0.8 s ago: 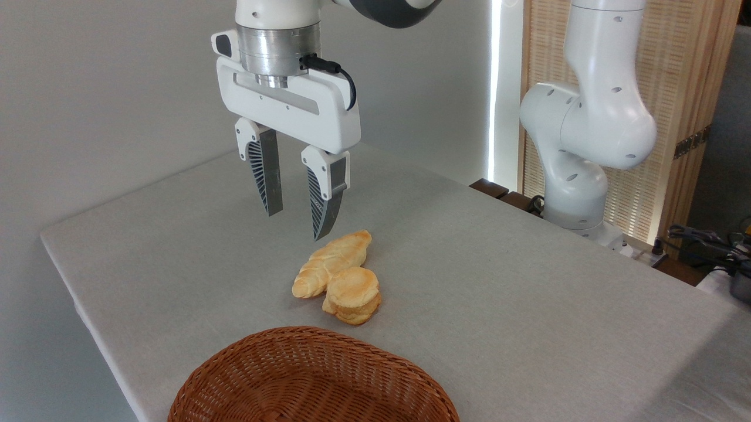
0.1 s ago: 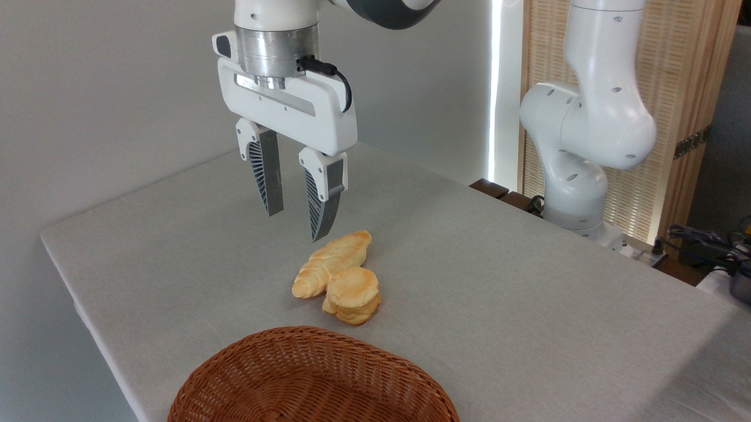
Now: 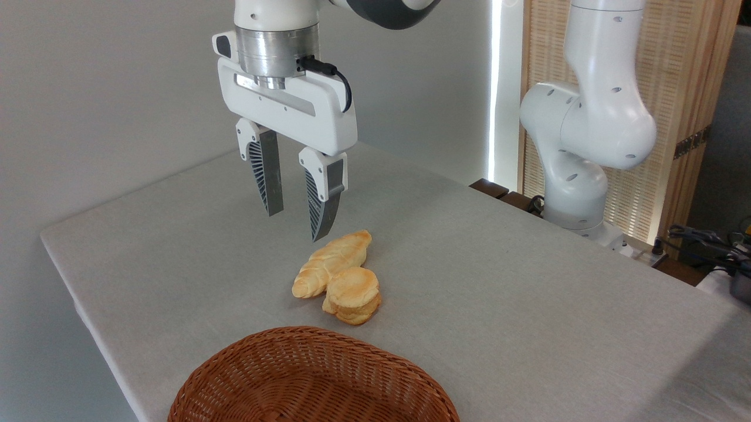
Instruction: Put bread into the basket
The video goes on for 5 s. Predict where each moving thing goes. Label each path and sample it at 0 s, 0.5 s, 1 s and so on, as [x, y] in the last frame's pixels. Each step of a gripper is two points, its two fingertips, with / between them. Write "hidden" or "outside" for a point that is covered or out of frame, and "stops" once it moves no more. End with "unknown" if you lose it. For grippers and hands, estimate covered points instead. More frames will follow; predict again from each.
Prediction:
round layered bread: [352, 295] [352, 295] [352, 295] [352, 295] [352, 295] [349, 294] [346, 293] [339, 291] [332, 289] [293, 303] [263, 340]
robot gripper: [276, 213]/[319, 240] [276, 213]/[319, 240] [276, 215]/[319, 240] [305, 249]/[347, 275] [337, 275]/[375, 300] [341, 280]/[374, 306] [338, 281]/[367, 308] [332, 279]/[357, 302] [325, 277]/[347, 296] [289, 288]/[312, 308] [251, 299]/[279, 326]

